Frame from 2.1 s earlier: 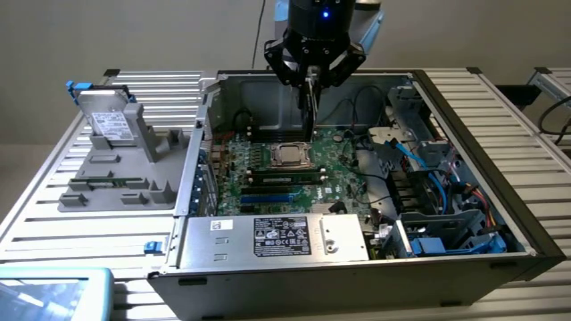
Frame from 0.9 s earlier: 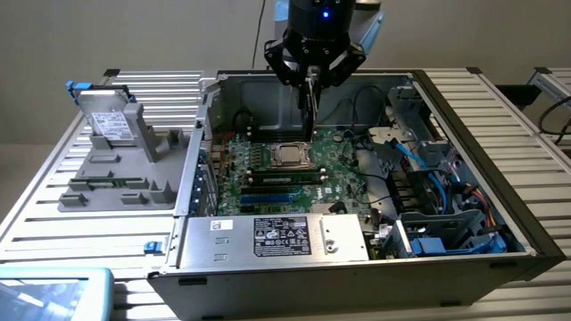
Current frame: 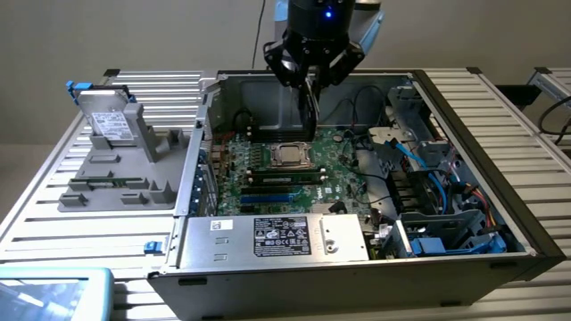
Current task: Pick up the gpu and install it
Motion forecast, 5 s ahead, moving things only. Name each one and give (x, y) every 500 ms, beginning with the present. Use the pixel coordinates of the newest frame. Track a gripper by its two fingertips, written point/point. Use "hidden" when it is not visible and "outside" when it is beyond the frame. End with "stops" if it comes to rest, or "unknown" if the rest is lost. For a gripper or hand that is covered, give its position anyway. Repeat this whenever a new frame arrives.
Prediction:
graphics card: (309, 100) (307, 100) (306, 100) (304, 100) (302, 100) (301, 100) (298, 100) (297, 100) stops

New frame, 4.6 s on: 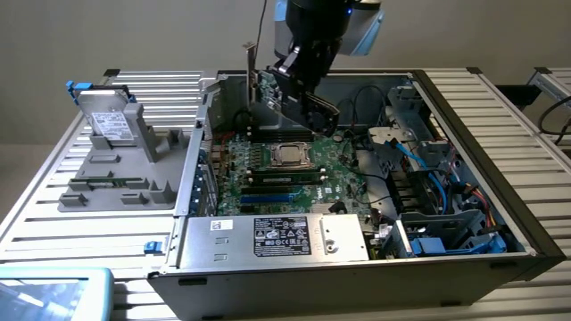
graphics card: (294, 102) (293, 103) (292, 105) (292, 106) (292, 108) (292, 110) (292, 112) (294, 114) (296, 117) stops
gripper: (302, 104)/(296, 110) (301, 105)/(296, 111) (300, 105)/(296, 112) (300, 106)/(296, 113) (299, 107)/(297, 114) (300, 109)/(298, 116) (303, 111)/(302, 118) (305, 112)/(305, 119) stops

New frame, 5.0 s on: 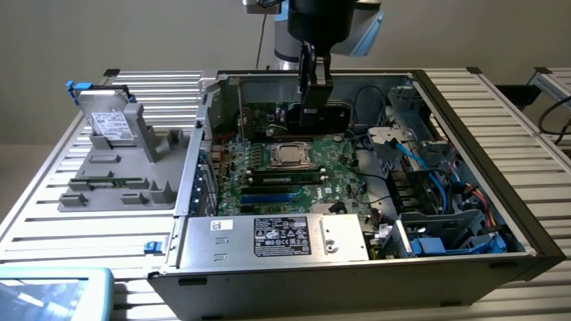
graphics card: (296, 119) (295, 121) (293, 124) (289, 128) (285, 133) (281, 136) (279, 138) (277, 141) (273, 144) (271, 148) (269, 154)
gripper: (305, 115)/(306, 122) (304, 116)/(306, 123) (304, 120)/(305, 127) (300, 125)/(302, 132) (294, 129)/(295, 136) (291, 133)/(292, 140) (289, 134)/(290, 142) (288, 136)/(289, 143) (284, 139)/(284, 146) (281, 143)/(281, 150) (281, 151)/(282, 159)

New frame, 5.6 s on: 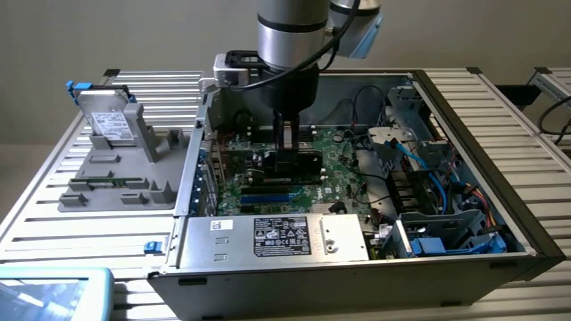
graphics card: (269, 163) (269, 167) (269, 169) (268, 172) (267, 175) (265, 177) (264, 180) (263, 181) stops
gripper: (281, 159)/(282, 167) (281, 163)/(281, 171) (281, 164)/(281, 172) (280, 167)/(280, 175) (279, 171)/(279, 179) (277, 175)/(277, 183) (276, 177)/(276, 185) stops

